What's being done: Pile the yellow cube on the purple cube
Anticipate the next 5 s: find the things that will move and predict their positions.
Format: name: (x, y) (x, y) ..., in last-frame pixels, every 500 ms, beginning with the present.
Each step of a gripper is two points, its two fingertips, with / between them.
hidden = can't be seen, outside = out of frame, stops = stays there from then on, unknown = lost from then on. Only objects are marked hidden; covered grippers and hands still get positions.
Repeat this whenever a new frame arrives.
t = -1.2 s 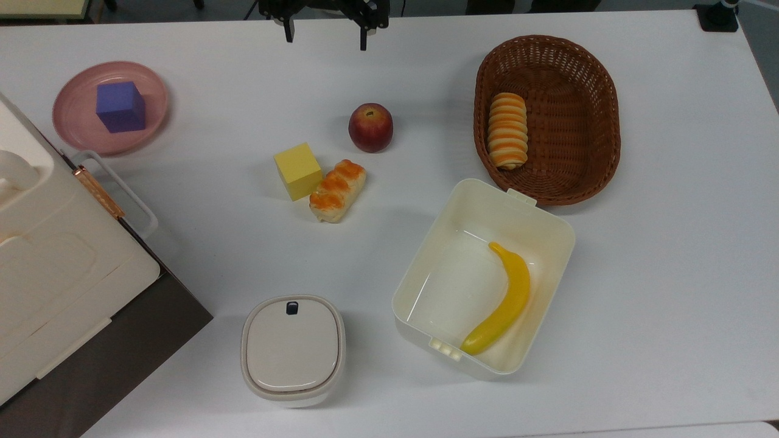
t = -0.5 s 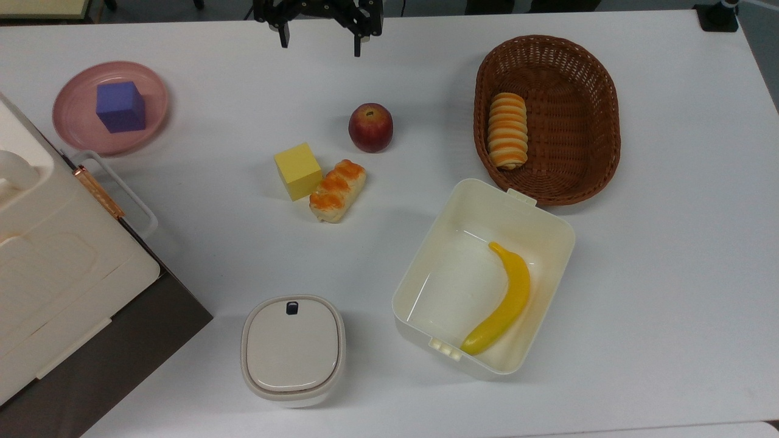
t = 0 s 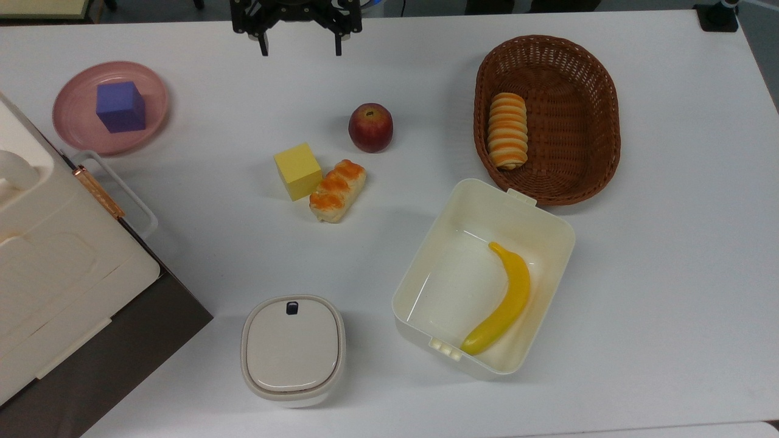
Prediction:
yellow cube: (298, 172) (298, 172) (298, 172) (299, 172) (297, 175) (267, 159) (202, 124) (136, 96) (106, 82) (102, 87) (98, 84)
gripper: (269, 51)/(336, 50) (271, 72)/(332, 55) (277, 119)/(330, 99) (272, 166)/(320, 147) (273, 182)/(318, 174) (262, 177)/(295, 174) (187, 128)/(222, 129) (111, 94)/(145, 93) (90, 89)/(125, 87) (86, 95)/(121, 90) (77, 91)/(121, 85)

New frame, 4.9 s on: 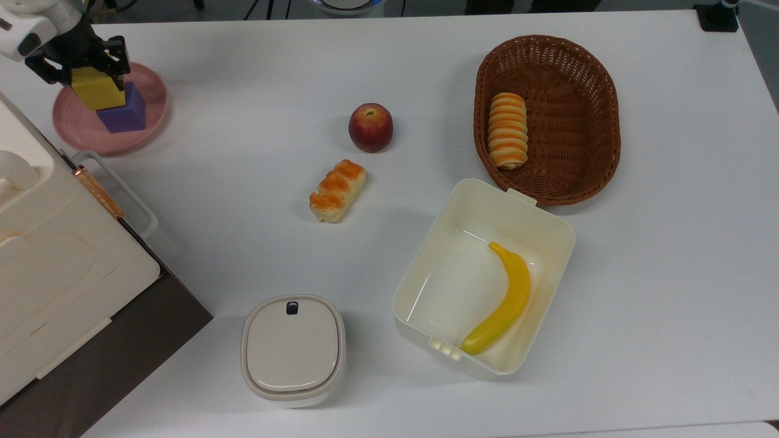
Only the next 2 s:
gripper: (82, 92)/(119, 87) (71, 86)/(126, 79) (54, 55)/(115, 49) (181, 93)/(243, 95) (300, 74)/(362, 82)

